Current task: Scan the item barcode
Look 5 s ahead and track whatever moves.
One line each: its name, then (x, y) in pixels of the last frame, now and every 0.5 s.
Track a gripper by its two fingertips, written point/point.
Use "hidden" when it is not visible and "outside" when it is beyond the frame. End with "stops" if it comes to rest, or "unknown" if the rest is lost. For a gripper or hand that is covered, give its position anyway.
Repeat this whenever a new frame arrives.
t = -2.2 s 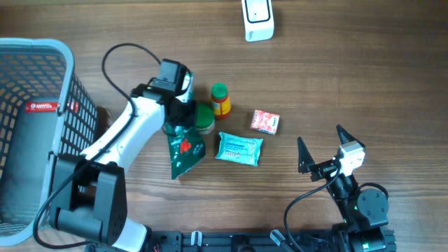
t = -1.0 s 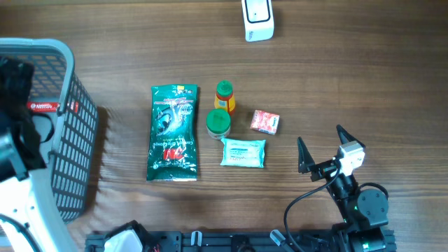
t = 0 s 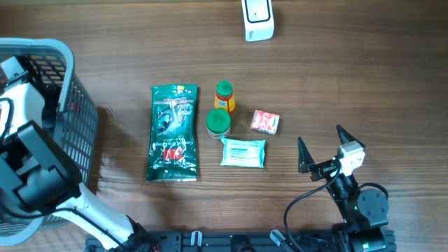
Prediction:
red stick sachet: (52, 107) (53, 114) (50, 115) (58, 96) (153, 98) (209, 111) (266, 124) (287, 129) (283, 128) stops
robot's left gripper: (46, 134)/(54, 103) (50, 121)/(51, 119) (34, 115)/(34, 115) (58, 99)/(58, 99) (191, 80)/(191, 80) (273, 96)/(274, 96) (286, 113)/(290, 115) (284, 109)/(284, 109) (177, 112)/(197, 118) (139, 128)/(184, 139) (113, 146)/(159, 152)

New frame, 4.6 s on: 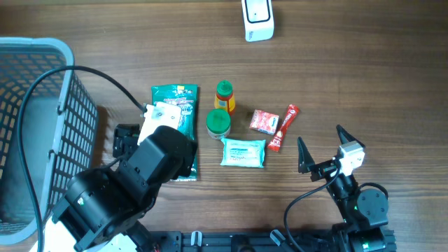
robot's left gripper: (139, 128)/(184, 139) (103, 147)/(150, 149) (97, 149)/(145, 148) stops
robot's right gripper: (300, 138)/(336, 126) (300, 138)/(335, 127) (308, 131)/(324, 135) (294, 104)/(322, 114) (284, 105)/(313, 116) (275, 94)/(302, 107) (274, 96)/(302, 109) (287, 106)/(306, 118) (284, 118)/(299, 128) (278, 130)/(283, 132) (282, 135)/(283, 136)

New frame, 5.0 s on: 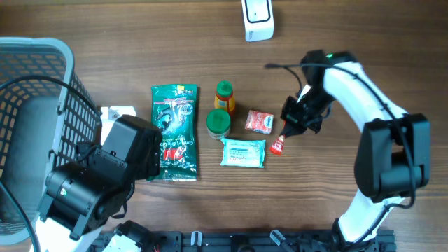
red stick sachet: (283, 134) (276, 130) (266, 97) (269, 92) (274, 79) (280, 42) (278, 9) (288, 10) (324, 31) (407, 95) (445, 126)
robot's right gripper: (282, 135)/(283, 136) (276, 130)/(276, 131) (264, 99)/(264, 99) (264, 94)/(264, 93) (274, 75)/(274, 75) (285, 43)/(286, 44) (280, 6)/(280, 6) (276, 1)/(277, 1) (319, 29)/(319, 29) (434, 94)/(434, 95) outside

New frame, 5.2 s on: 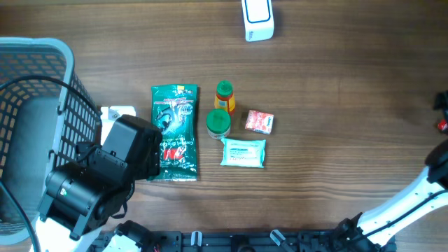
small red and white packet: (260, 122) (260, 122) (258, 124) (258, 124) (266, 119) (274, 113) (274, 113) (273, 112) (266, 109) (260, 107) (260, 111)
robot's right gripper: (433, 106)/(441, 128) (299, 93)/(321, 100) (259, 115)/(270, 115) (267, 118)/(267, 118) (278, 100)/(294, 109) (281, 112)/(290, 124) (277, 108)/(290, 132) (279, 109)/(287, 127) (273, 116)/(274, 117) (265, 111)/(265, 113) (265, 114)/(265, 116)

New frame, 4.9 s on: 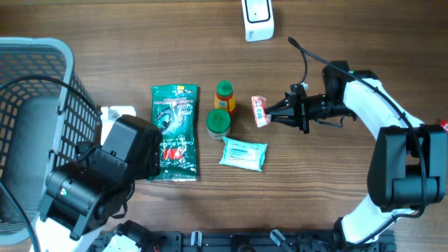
small red and white packet: (260, 111) (260, 110) (265, 68) (267, 23) (258, 6) (267, 3) hidden hidden hidden hidden hidden
robot's right gripper: (265, 114)/(265, 116) (265, 111)/(265, 113) (273, 62)/(273, 63) (268, 18)/(270, 18) (265, 0)/outside (281, 1)/(283, 1) (392, 29)/(394, 30) outside (438, 73)/outside (320, 52)/(343, 76) (217, 66)/(249, 75)

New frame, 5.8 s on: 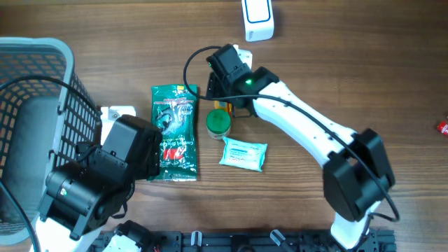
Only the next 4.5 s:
red sauce bottle with green cap: (225, 98) (233, 99) (273, 96) (301, 108) (305, 112) stops
robot's right gripper: (214, 87)/(239, 91) (222, 85)/(236, 87) (282, 75)/(296, 82) (305, 88)/(318, 95) (308, 97)/(321, 113) (306, 69)/(328, 100) (341, 72)/(360, 104) (308, 101)/(323, 130) (302, 97)/(314, 127) (295, 101)/(301, 129)

